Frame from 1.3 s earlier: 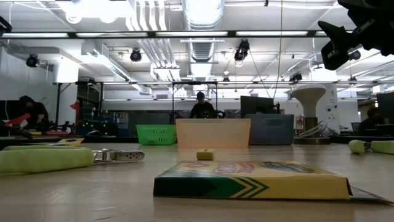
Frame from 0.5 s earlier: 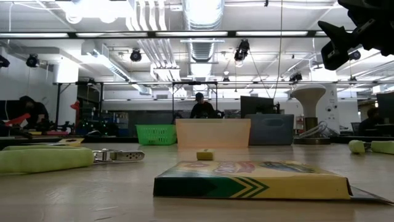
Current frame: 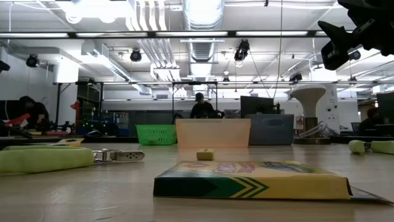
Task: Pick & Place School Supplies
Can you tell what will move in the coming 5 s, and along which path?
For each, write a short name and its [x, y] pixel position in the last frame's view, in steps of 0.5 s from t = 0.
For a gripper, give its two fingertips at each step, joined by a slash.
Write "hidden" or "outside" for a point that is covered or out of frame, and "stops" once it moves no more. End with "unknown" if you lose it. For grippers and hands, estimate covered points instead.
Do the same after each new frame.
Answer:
yellow eraser: hidden hidden hidden hidden hidden [29, 25] hidden hidden [147, 4] [169, 24] [165, 54]
robot's left gripper: outside outside outside outside outside [37, 21]/[38, 15] outside outside [151, 0]/outside [168, 28]/[170, 27] [162, 56]/[164, 55]

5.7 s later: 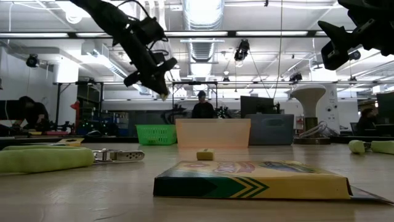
yellow eraser: [164, 93] [165, 106] [165, 119] [162, 127] [159, 130] hidden hidden hidden hidden hidden hidden
green plastic basket: [157, 134] [157, 134] [157, 134] [157, 134] [157, 134] [150, 134] stops
robot's left gripper: [163, 93]/[166, 93] [164, 110]/[167, 110] [163, 121]/[166, 120] [161, 126]/[163, 125] [156, 128]/[159, 127] [153, 138]/[156, 137] [155, 136]/[157, 135] [154, 136]/[159, 135] [153, 134]/[162, 131] [164, 104]/[171, 100] [179, 53]/[185, 49]

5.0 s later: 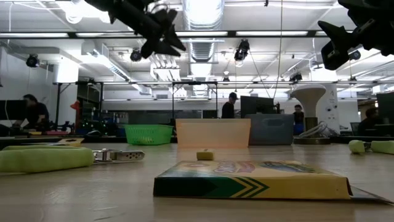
robot's left gripper: [179, 53]/[185, 49] [178, 42]/[186, 36] [177, 41]/[186, 31] [174, 41]/[186, 26] [190, 75]/[206, 61] [196, 111]/[216, 100] [198, 135]/[218, 126] [197, 149]/[218, 141] [196, 158]/[218, 150] [197, 159]/[218, 151] [203, 157]/[213, 154]

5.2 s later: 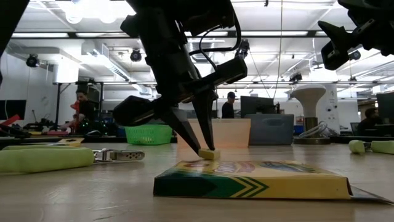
yellow eraser: [209, 154] [206, 155] [197, 150] [207, 153] [209, 154] [209, 154] [200, 155] [196, 156] [183, 157] [174, 157] [151, 161]
can opener with light green handles: [65, 158] [65, 158] [65, 158] [65, 158] [65, 158] [65, 158] [65, 158] [65, 158] [65, 158] [62, 159] [51, 159]
robot's left gripper: [203, 157]/[213, 154] [188, 161]/[197, 159] [162, 167]/[172, 166] [190, 141]/[200, 138] [194, 144]/[215, 136] [198, 155]/[219, 148] [185, 161]/[207, 155] [178, 162]/[201, 157] [162, 164]/[185, 161] [159, 164]/[179, 162] [128, 162]/[148, 161]

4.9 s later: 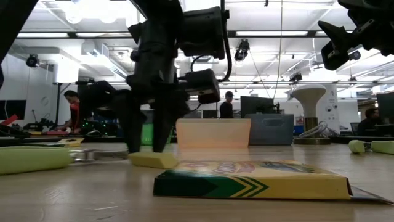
yellow eraser: [153, 160] [145, 161] stops
can opener with light green handles: [53, 159] [44, 160] [41, 160] stops
robot's left gripper: [134, 164]/[155, 163] [142, 152]/[162, 150] [187, 93]/[202, 88] [164, 71]/[173, 61] [156, 110]/[152, 98] [158, 116]/[151, 109] [153, 137]/[144, 130] [149, 144]/[142, 140] [150, 165]/[141, 164] [154, 175]/[148, 175] [150, 178]/[145, 179]

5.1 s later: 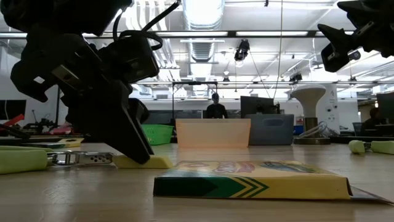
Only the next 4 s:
yellow eraser: [143, 162] [137, 156] [147, 92] [155, 60] [156, 75] [152, 94] [143, 114] [140, 124] [139, 126]
robot's left gripper: [150, 178]/[146, 179] [152, 158]/[148, 157] [169, 80]/[171, 75] [147, 46]/[154, 43] [143, 66]/[149, 65] [151, 96]/[157, 94] [139, 114]/[145, 112] [140, 124]/[146, 122] [138, 122]/[144, 120]

